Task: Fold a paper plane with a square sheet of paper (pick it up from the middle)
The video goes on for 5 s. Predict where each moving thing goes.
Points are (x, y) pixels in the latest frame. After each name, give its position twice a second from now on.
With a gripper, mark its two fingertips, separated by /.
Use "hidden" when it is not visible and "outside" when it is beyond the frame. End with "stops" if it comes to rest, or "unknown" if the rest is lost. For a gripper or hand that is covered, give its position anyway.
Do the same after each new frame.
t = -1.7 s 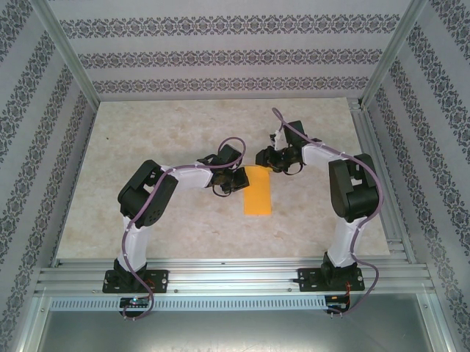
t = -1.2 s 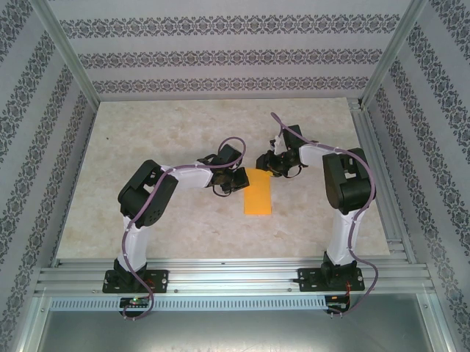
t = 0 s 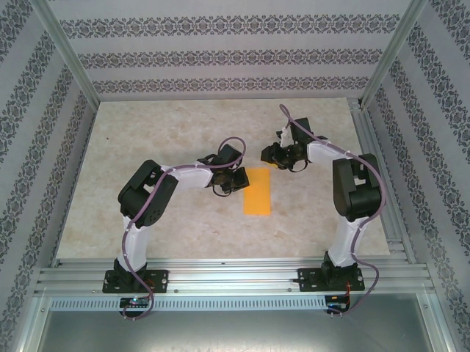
robot's right gripper: (260, 160)/(266, 164) (260, 171)/(267, 174) (260, 166)/(266, 169) (259, 168)/(265, 171) (259, 163)/(265, 166) (260, 166)/(266, 170) (259, 174)/(265, 177) (259, 177)/(265, 181) (258, 189)/(264, 193) (255, 201)/(262, 205) (256, 208)/(263, 212)

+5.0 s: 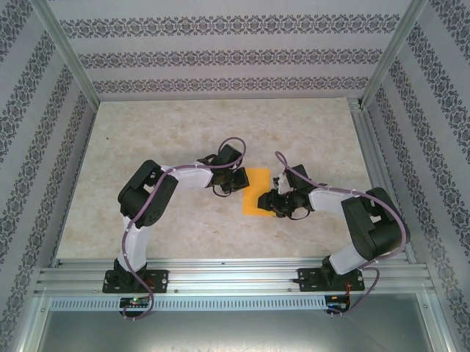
robot's left gripper: (245, 187)/(246, 186) (245, 187)/(246, 186) (242, 187)/(246, 186) (210, 177)/(215, 174) (199, 180)/(204, 177) (200, 180)/(205, 177) (201, 182)/(206, 178) (201, 182)/(206, 178) (201, 181)/(206, 178) (201, 182)/(206, 178) (209, 182)/(214, 178)
robot's right gripper: (256, 208)/(263, 212) (258, 211)/(264, 215) (262, 200)/(270, 203) (244, 207)/(256, 201) (240, 217)/(252, 209) (243, 215)/(252, 210) (243, 215)/(252, 210) (241, 213)/(255, 203) (243, 217)/(255, 206) (246, 212)/(255, 205) (250, 205)/(256, 203)

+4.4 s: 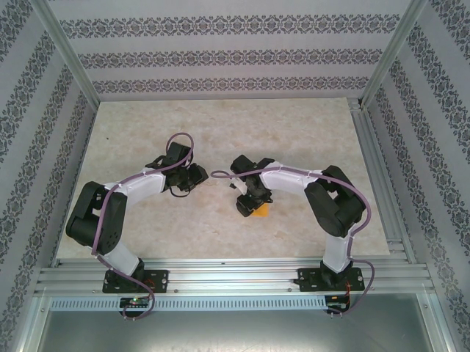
robot's left gripper: (201, 182)/(206, 178) (205, 182)/(210, 179) (230, 184)/(239, 179) (239, 185)/(247, 178) (250, 183)/(252, 181) (251, 181)/(253, 179) (251, 181)/(253, 179) (251, 181)/(253, 179) (247, 181)/(252, 176) (232, 166)/(239, 162) (242, 184)/(246, 182)
robot's right gripper: (246, 213)/(255, 205) (249, 207)/(256, 203) (250, 201)/(257, 199) (249, 202)/(256, 200) (248, 202)/(258, 200) (243, 204)/(259, 196) (242, 213)/(257, 204) (249, 205)/(254, 201) (251, 201)/(251, 201) (252, 198)/(252, 198) (257, 200)/(258, 200)

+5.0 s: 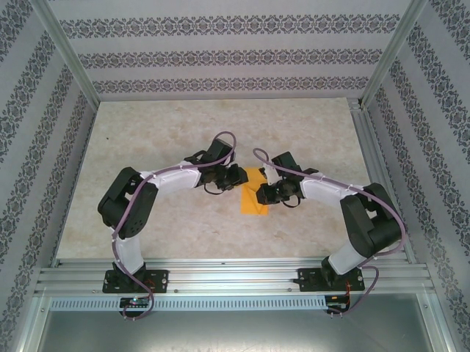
robot's left gripper: (242, 184)/(246, 181) (247, 188)/(250, 186) (251, 188)/(255, 186) (251, 189)/(255, 186) (252, 186)/(256, 183) (249, 181)/(255, 178) (253, 188)/(256, 187) (254, 191)/(257, 189) stops
robot's right gripper: (257, 200)/(258, 200) (258, 198)/(259, 198) (258, 197)/(261, 197) (256, 197)/(261, 196) (260, 194)/(260, 194) (259, 191)/(260, 191) stops

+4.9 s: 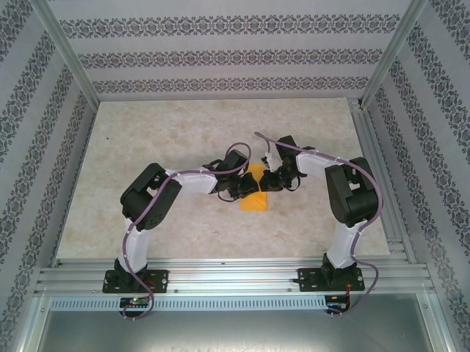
robot's left gripper: (255, 192)/(257, 191) (254, 193)/(256, 192) (255, 194)/(257, 192) (255, 194)/(257, 192) (255, 194)/(257, 193) (255, 194)/(257, 193) (255, 194)/(257, 192) (255, 193)/(257, 192) (255, 193)/(257, 192) (254, 192)/(256, 191) (247, 185)/(250, 184)
robot's right gripper: (261, 190)/(262, 190) (260, 190)/(263, 190) (266, 193)/(267, 193) (259, 197)/(261, 198) (260, 204)/(261, 204) (263, 207)/(265, 208) (264, 199)/(269, 200) (262, 198)/(263, 198) (260, 204)/(261, 204) stops

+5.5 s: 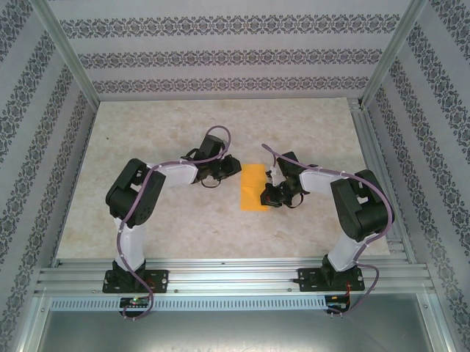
robot's left gripper: (237, 171)/(240, 169) (253, 190)/(255, 189) (252, 192)/(253, 191) (251, 192)/(253, 191) (252, 191)/(253, 191) (253, 191)/(254, 190) (249, 188)/(253, 186) (253, 185)/(258, 182) (255, 183)/(259, 182) (255, 192)/(257, 191) (253, 194)/(256, 193)
robot's right gripper: (262, 205)/(262, 205) (261, 205)/(262, 205) (262, 205)/(263, 205) (256, 202)/(257, 202) (261, 206)/(263, 207) (264, 208)/(267, 208) (268, 203)/(272, 204) (269, 203)/(274, 205) (268, 201)/(271, 202) (260, 205)/(261, 206) (256, 206)/(257, 207)

